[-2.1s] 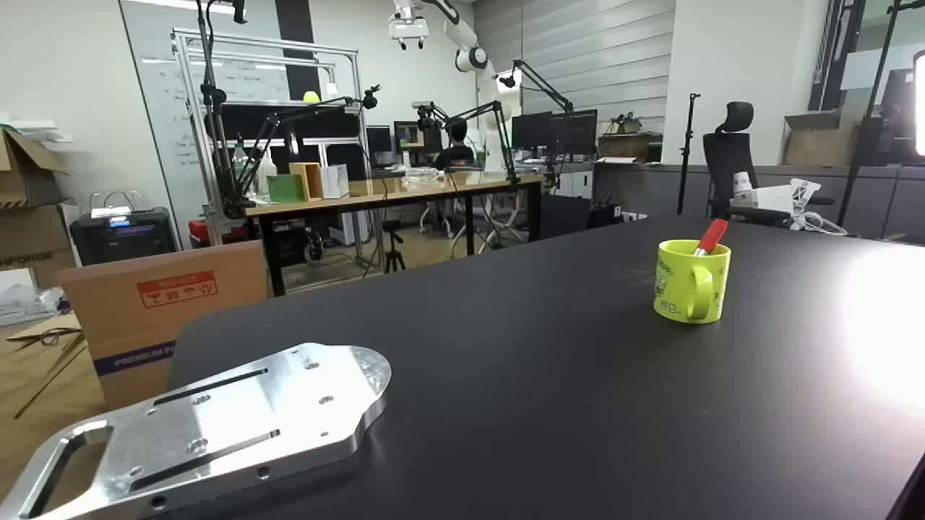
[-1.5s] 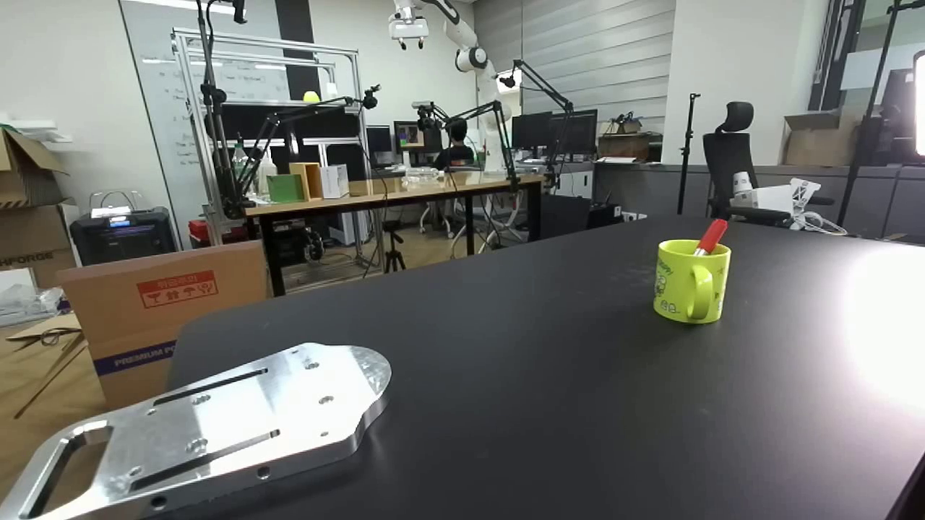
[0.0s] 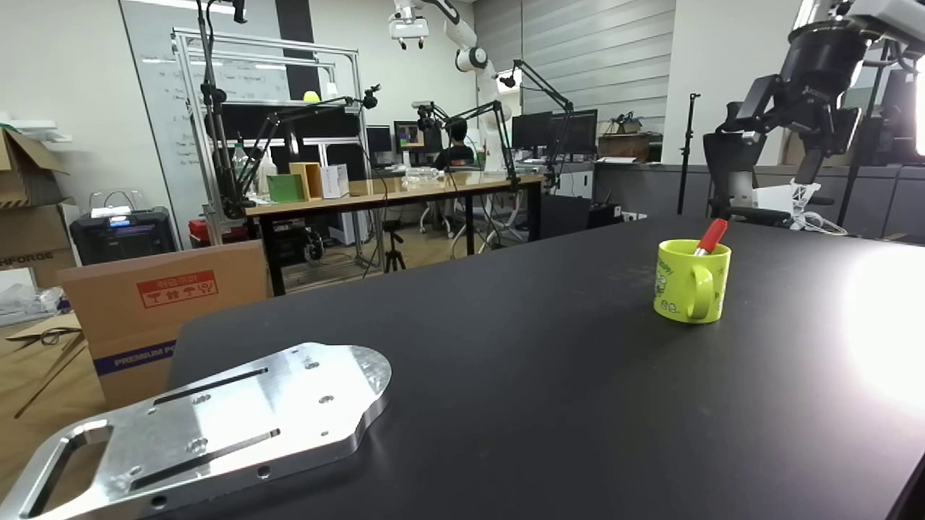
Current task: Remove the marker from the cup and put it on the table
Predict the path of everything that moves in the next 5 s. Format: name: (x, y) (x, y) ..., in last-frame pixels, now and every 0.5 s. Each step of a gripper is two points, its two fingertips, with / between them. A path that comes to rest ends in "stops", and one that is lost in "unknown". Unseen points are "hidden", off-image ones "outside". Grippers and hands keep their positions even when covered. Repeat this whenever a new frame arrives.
red and white marker: (697, 261) (697, 261) (697, 261) (697, 261) (697, 261) (697, 261) (698, 261) (681, 256) (674, 260) stops
gripper: (801, 182)/(750, 166) (803, 209)/(750, 190) (780, 232)/(729, 213) (775, 237)/(723, 217) (760, 232)/(711, 212) (735, 236)/(690, 214) (721, 255)/(693, 241) (709, 253)/(700, 249) (715, 255)/(697, 248) (722, 245)/(675, 228) (752, 251)/(688, 237)

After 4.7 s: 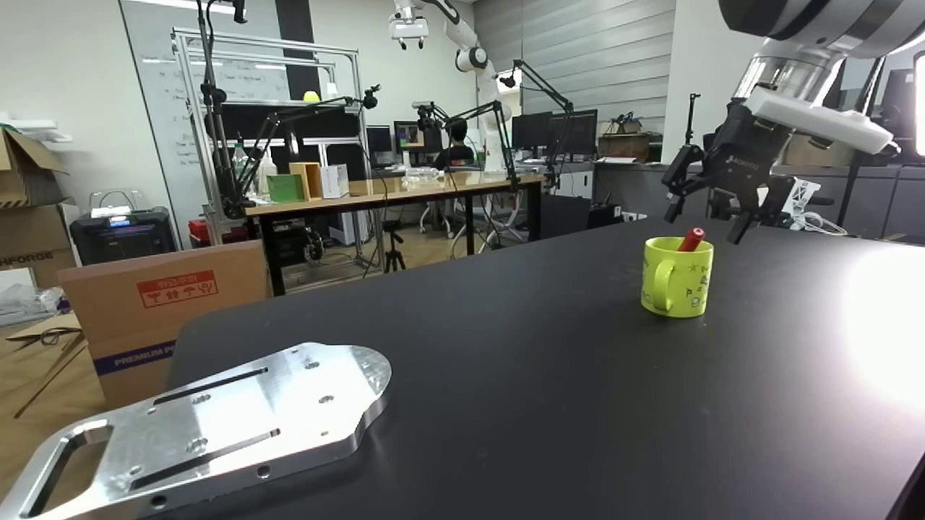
red and white marker: (676, 264) (680, 266) (681, 264) (681, 264) (679, 264) (677, 264) (677, 254) (694, 202) (723, 158) (743, 199) (762, 240)
gripper: (730, 241)/(672, 222) (760, 252)/(698, 240) (740, 237)/(699, 229) (741, 226)/(679, 210) (732, 237)/(689, 225) (714, 249)/(700, 245) (708, 235)/(694, 231) (733, 183)/(720, 177) (756, 117)/(743, 112) (781, 187)/(768, 185) (802, 271)/(788, 270)

